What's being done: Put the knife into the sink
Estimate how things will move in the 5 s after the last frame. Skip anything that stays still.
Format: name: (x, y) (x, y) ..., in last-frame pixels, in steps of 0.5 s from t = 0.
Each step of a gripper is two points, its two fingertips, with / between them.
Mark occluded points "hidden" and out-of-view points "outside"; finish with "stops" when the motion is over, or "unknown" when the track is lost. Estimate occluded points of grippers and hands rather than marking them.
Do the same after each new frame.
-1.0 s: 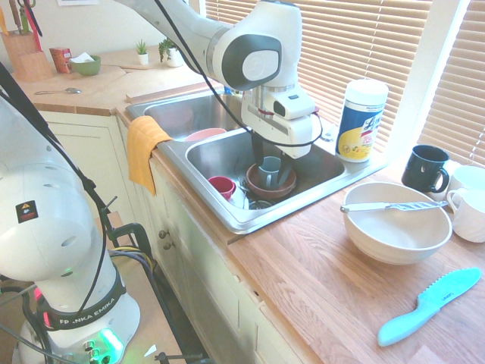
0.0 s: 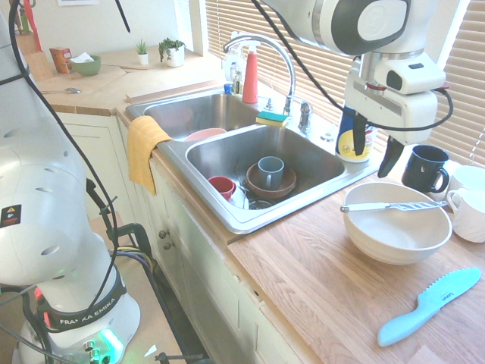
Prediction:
silver table knife: (394, 206) (394, 206) (394, 206) (394, 206) (394, 206) (385, 191) (364, 159) (344, 126) (313, 142) (285, 169) (275, 192)
gripper: (378, 170)/(356, 151) (404, 202)/(382, 177) (389, 221)/(369, 195) (384, 222)/(364, 196) (376, 220)/(363, 203) (372, 213)/(367, 207) (373, 194)/(371, 192) (333, 134)/(330, 132) (300, 146)/(298, 145) (275, 175)/(273, 174) (266, 200)/(265, 198)

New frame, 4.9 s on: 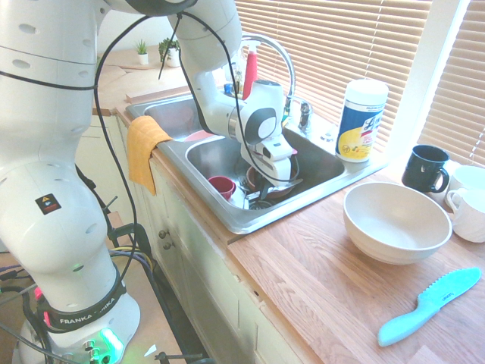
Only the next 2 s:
silver table knife: (274, 189) (276, 202) hidden hidden hidden
gripper: (266, 195)/(264, 193) (267, 207)/(266, 206) (265, 213)/(264, 211) (266, 213)/(265, 212) (274, 210)/(269, 205)

